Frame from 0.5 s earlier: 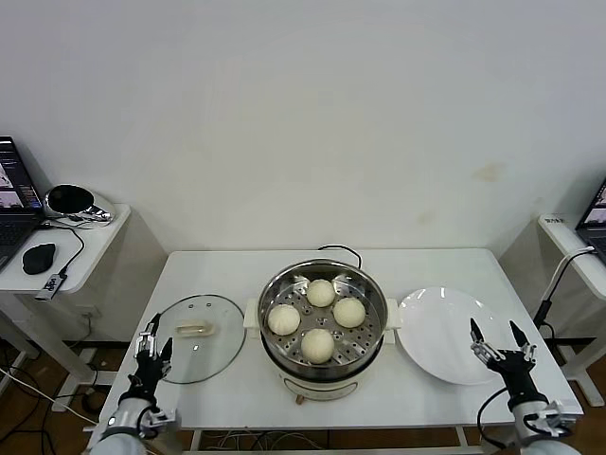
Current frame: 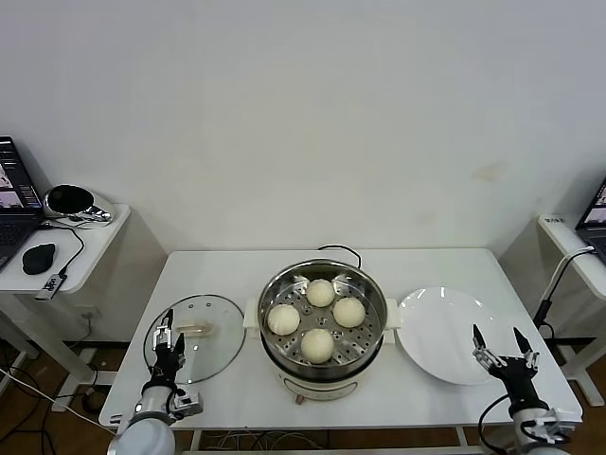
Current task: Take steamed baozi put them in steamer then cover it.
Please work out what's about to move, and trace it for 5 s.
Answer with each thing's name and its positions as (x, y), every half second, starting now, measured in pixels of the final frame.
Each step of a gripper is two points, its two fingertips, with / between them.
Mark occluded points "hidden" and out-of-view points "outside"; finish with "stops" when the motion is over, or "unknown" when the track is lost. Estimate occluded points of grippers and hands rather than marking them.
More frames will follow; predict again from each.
glass lid with cream handle: (195, 338) (195, 338) (195, 338) (195, 338) (195, 337) (192, 337) (172, 333) (142, 321) (182, 311) (240, 301) (275, 299)
robot's left gripper: (171, 307)/(183, 330) (176, 305)/(188, 328) (176, 301)/(188, 323) (174, 296)/(188, 317) (175, 293)/(188, 314) (178, 302)/(184, 310) (164, 303)/(165, 305) (124, 291)/(126, 293) (124, 267)/(126, 269) (206, 259)/(208, 261) (279, 262)/(281, 265)
robot's right gripper: (512, 326)/(475, 322) (514, 327)/(477, 323) (517, 330)/(479, 326) (518, 335)/(480, 331) (518, 338)/(480, 333) (519, 339)/(481, 335) (519, 335)/(482, 329) (511, 335)/(474, 329) (502, 339)/(466, 333) (501, 343)/(465, 337) (503, 346)/(467, 340)

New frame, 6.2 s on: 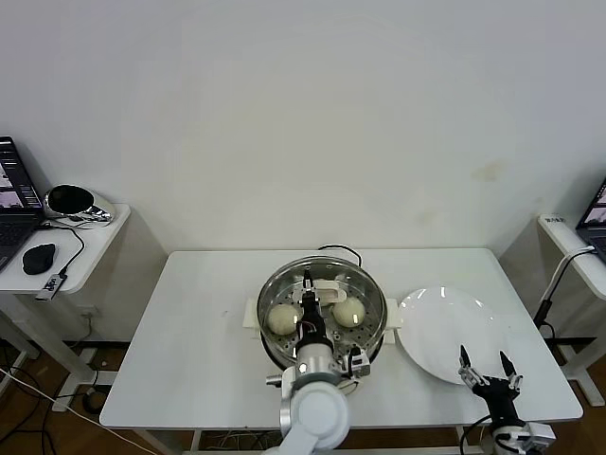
robot's left gripper: (309, 268)/(310, 271) (311, 269)/(311, 272) (310, 273)/(311, 276) (312, 273)/(313, 278) (317, 268)/(322, 290) (305, 269)/(318, 298) (224, 262)/(261, 285) (182, 328)/(226, 336) (172, 373)/(215, 375) (167, 383)/(210, 384) (165, 386)/(209, 387)
robot's right gripper: (498, 350)/(462, 343) (498, 350)/(462, 344) (498, 351)/(461, 344) (497, 351)/(461, 344) (500, 352)/(464, 345) (501, 354)/(464, 348) (491, 362)/(453, 359) (466, 369)/(428, 371) (459, 372)/(420, 377) (460, 371)/(421, 378) (463, 369)/(424, 377)

